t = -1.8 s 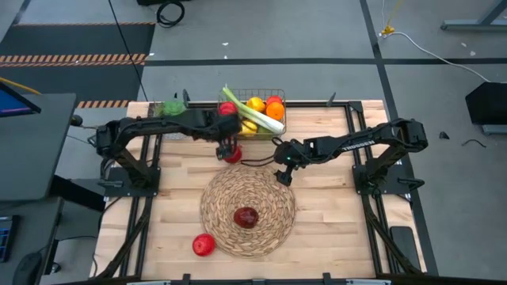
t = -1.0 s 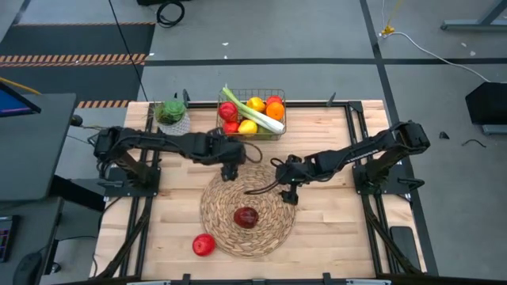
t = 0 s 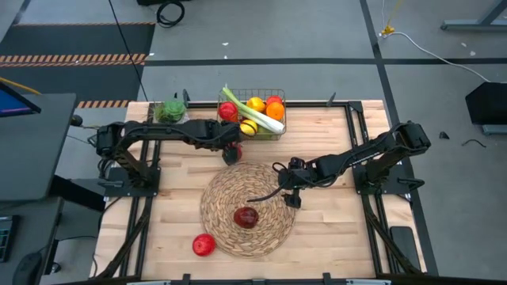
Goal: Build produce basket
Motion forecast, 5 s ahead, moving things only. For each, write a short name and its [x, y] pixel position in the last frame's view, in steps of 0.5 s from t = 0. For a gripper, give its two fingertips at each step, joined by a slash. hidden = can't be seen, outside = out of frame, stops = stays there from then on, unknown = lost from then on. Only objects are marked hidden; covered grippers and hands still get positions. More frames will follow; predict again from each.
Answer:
red pomegranate: [233, 154] [233, 154] [232, 155] [230, 155] [228, 157] [218, 163] [197, 170] [181, 180] hidden [190, 181] [196, 183]
robot's left gripper: [222, 137]/[232, 150] [222, 138]/[232, 151] [229, 143]/[238, 155] [227, 143]/[237, 155] [227, 149]/[237, 160] [225, 154]/[234, 166] [219, 153]/[225, 163] [196, 162]/[200, 174] [186, 174]/[192, 186] [172, 176]/[179, 188] [172, 167]/[180, 177]

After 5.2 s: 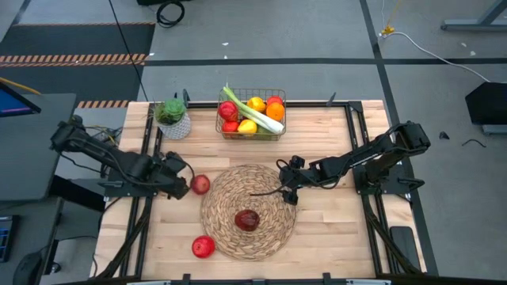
red pomegranate: [200, 184] [202, 183] [202, 183] hidden hidden hidden hidden hidden [184, 191] [179, 193] [178, 192]
robot's left gripper: [177, 169]/[185, 179] [195, 174]/[199, 187] [206, 178]/[206, 191] [206, 179]/[207, 192] [207, 180]/[207, 192] [207, 180]/[208, 192] [207, 174]/[209, 186] [205, 177]/[208, 188] [199, 180]/[203, 191] [195, 183]/[199, 193] [195, 184]/[198, 192]

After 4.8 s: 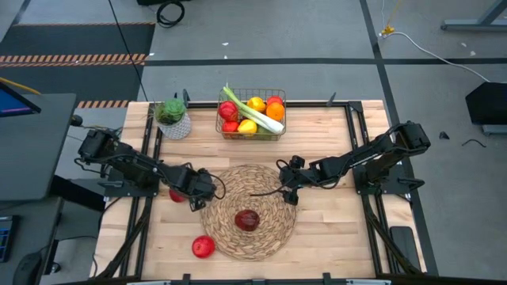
red pomegranate: [178, 192] hidden hidden hidden hidden hidden hidden hidden [204, 147] hidden [242, 102]
robot's left gripper: [195, 183]/[198, 193] [199, 185]/[201, 190] [203, 187]/[205, 195] [196, 194]/[195, 204] [192, 192]/[191, 203] [191, 190]/[191, 201] [189, 193]/[189, 197] [187, 190]/[187, 190] [212, 161]/[212, 161] [242, 118]/[242, 118] [253, 105]/[253, 105]

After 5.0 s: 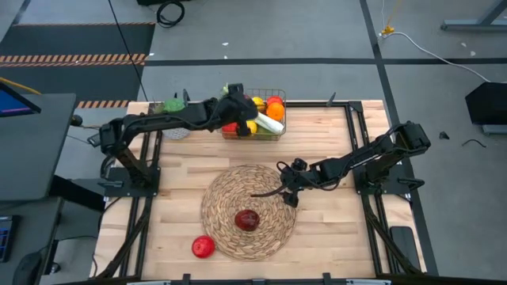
dark red fruit: [247, 220] [247, 220] [247, 220] [247, 220] [247, 220] [247, 220] [247, 220] [245, 222] [233, 231] [227, 236] [227, 236]
robot's left gripper: [253, 105]/[253, 105] [258, 91]/[258, 91] [261, 90]/[263, 97] [263, 89]/[266, 101] [253, 96]/[256, 107] [241, 123]/[243, 131] [227, 124]/[229, 132] [214, 121]/[217, 128] [206, 128]/[208, 135] [210, 147]/[210, 154] [214, 178]/[212, 185]
robot's right gripper: [279, 194]/[284, 176] [277, 193]/[282, 175] [277, 193]/[281, 175] [277, 192]/[281, 174] [277, 190]/[281, 171] [275, 195]/[276, 175] [266, 195]/[267, 175] [255, 207]/[255, 188] [257, 219]/[255, 199] [248, 247]/[246, 226] [242, 256]/[242, 234]

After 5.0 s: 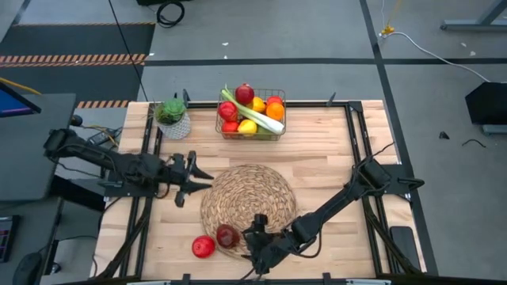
dark red fruit: [227, 236] [227, 236] [227, 236] [227, 236] [227, 236] [226, 235] [226, 235] [226, 235] [226, 233] [225, 230] [241, 179]
robot's left gripper: [214, 178]/[212, 185] [219, 200]/[217, 206] [223, 200]/[222, 206] stops
robot's right gripper: [242, 256]/[242, 234] [242, 277]/[240, 256] [237, 257]/[239, 240] [239, 266]/[239, 249] [236, 260]/[237, 244] [235, 251]/[237, 236] [235, 247]/[237, 235] [235, 244]/[236, 237] [235, 239]/[235, 239] [234, 236]/[234, 236] [252, 192]/[252, 192]

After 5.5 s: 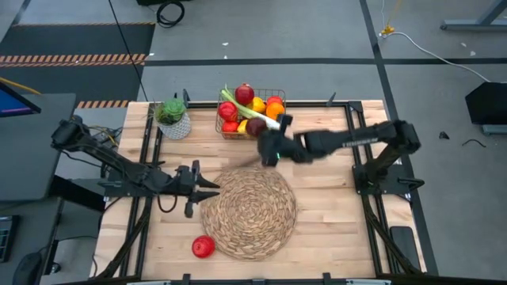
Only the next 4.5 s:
dark red fruit: [257, 127] [258, 97] stops
bright red apple: [204, 247] [204, 247] [204, 247] [204, 247] [204, 247] [204, 247] [207, 246] [211, 245] [215, 245] [204, 259]
robot's left gripper: [220, 188]/[219, 194] [214, 165]/[215, 171] [215, 158]/[216, 164] [216, 161]/[216, 166] [214, 180]/[213, 186] [202, 227]/[201, 230] [189, 251]/[188, 254] [189, 252]/[189, 255] [204, 246]/[204, 249] [215, 243]/[215, 246]
robot's right gripper: [263, 134]/[263, 134] [263, 103]/[263, 103] [266, 104]/[267, 102] [258, 113]/[261, 104] [251, 169]/[250, 158] [246, 230]/[242, 219] [238, 251]/[234, 238] [230, 258]/[225, 236] [228, 255]/[223, 231] [228, 254]/[224, 231]

